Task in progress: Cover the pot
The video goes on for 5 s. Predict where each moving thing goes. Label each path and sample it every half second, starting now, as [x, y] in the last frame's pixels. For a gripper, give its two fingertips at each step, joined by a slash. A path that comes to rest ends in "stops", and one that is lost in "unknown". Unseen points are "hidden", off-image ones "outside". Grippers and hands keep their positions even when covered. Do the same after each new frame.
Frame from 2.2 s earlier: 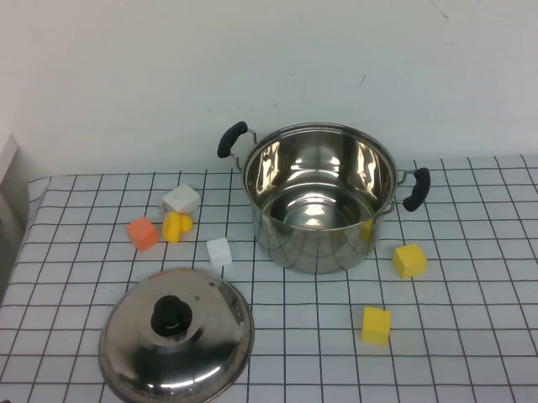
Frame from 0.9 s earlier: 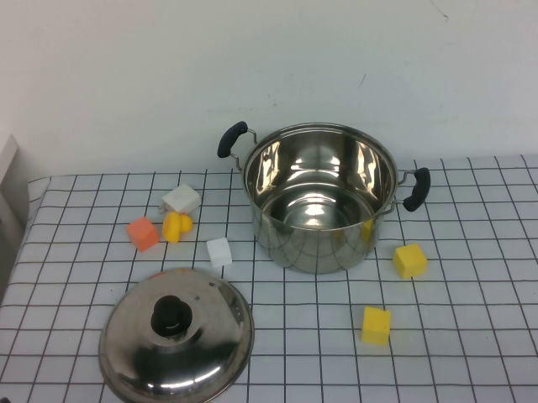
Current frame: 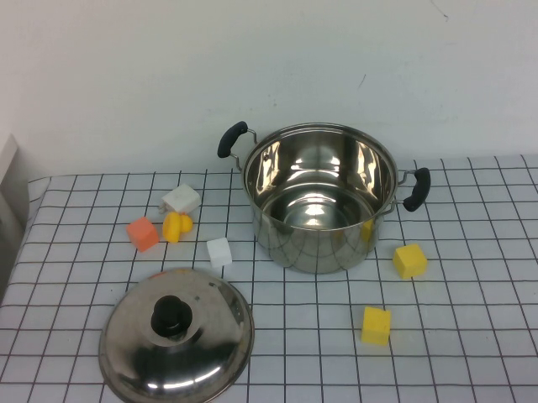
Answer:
steel lid with black knob: [177, 336] [177, 336] [177, 336] [177, 336] [177, 336] [166, 318] [155, 301] [160, 264] [231, 171] [311, 157] [324, 157]
black robot gripper: outside outside outside [63, 202]/[85, 261] [174, 258]/[173, 327] [165, 256]/[165, 312] [157, 254]/[158, 297] [164, 228]/[166, 262] [241, 129]/[244, 163] [328, 119]/[327, 148] [340, 120]/[340, 149]

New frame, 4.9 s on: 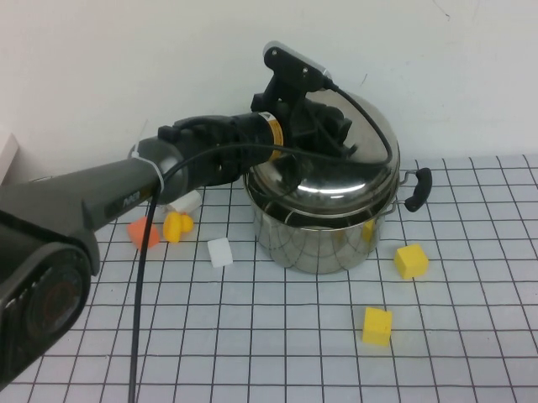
steel lid with black knob: [324, 153] [325, 168] [328, 178] stops
steel pot with black handles: [319, 196] [324, 199] [328, 203] stops
black robot gripper: [341, 113]/[341, 143] [339, 132]/[339, 160] [342, 140]/[340, 167] [337, 137]/[344, 170] [313, 34]/[314, 65] [179, 22]/[190, 80] [88, 132]/[98, 224] [97, 282]/[91, 393] outside outside outside

